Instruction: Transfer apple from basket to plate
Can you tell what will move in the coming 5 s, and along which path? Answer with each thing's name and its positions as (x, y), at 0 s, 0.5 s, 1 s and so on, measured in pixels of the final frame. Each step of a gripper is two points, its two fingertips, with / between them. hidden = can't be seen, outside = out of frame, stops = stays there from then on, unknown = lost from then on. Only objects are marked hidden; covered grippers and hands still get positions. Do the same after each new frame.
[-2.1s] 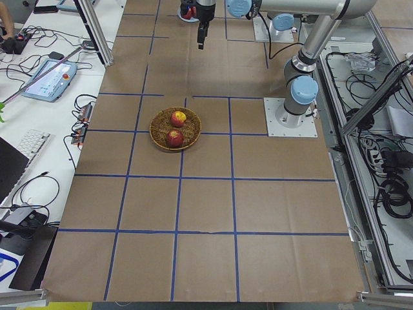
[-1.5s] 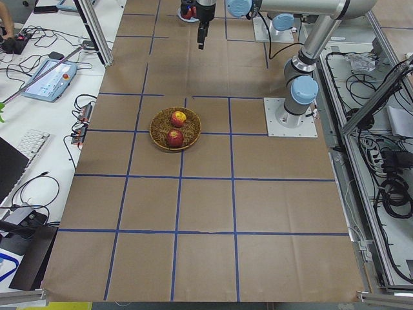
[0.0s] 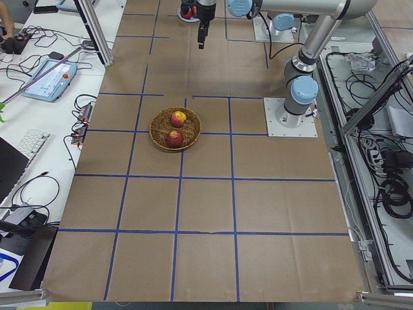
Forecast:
red-yellow apple: (178, 119) (178, 119) (178, 119) (178, 119) (178, 119) (178, 119) (178, 119) (178, 118) (178, 116) (180, 101) (182, 78)
robot's left gripper: (201, 49)/(205, 37) (201, 49)/(205, 37) (201, 49)/(205, 37) (199, 63)/(204, 51) (192, 94)/(199, 82) (178, 111)/(185, 99) (171, 120)/(179, 108) (174, 124)/(181, 112) (176, 124)/(181, 116) (174, 104)/(177, 98) (177, 73)/(180, 67)

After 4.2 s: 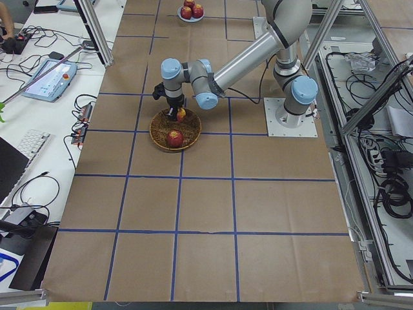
red-yellow apple: (178, 115) (180, 92) (183, 69) (185, 59) stops
robot's left gripper: (175, 120)/(179, 113) (173, 91)/(176, 85) (179, 67)/(182, 62) (183, 64)/(186, 59) (185, 65)/(187, 60) (183, 61)/(187, 52) (184, 48)/(188, 38) (199, 43)/(203, 32) (201, 46)/(206, 35) (202, 49)/(206, 38) (202, 51)/(206, 39)
robot's right gripper: outside outside outside outside outside outside outside outside (195, 5)/outside (188, 30)/(190, 20) (187, 51)/(188, 41)

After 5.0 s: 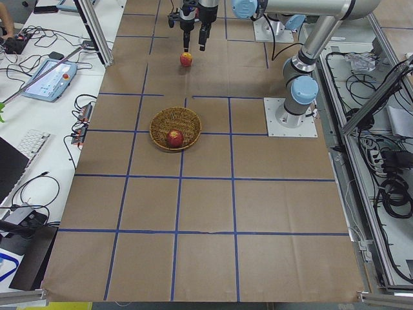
red-yellow apple: (186, 59) (186, 59) (186, 59) (184, 56) (181, 39) (179, 14) hidden hidden hidden hidden hidden
robot's right gripper: (187, 51)/(188, 42) (187, 60)/(188, 50) (185, 66)/(186, 57) (184, 65)/(185, 59) (180, 48)/(180, 43) (181, 12)/(181, 7) (192, 2)/outside (194, 2)/outside (193, 4)/(192, 0) (192, 6)/(191, 1) (190, 2)/outside

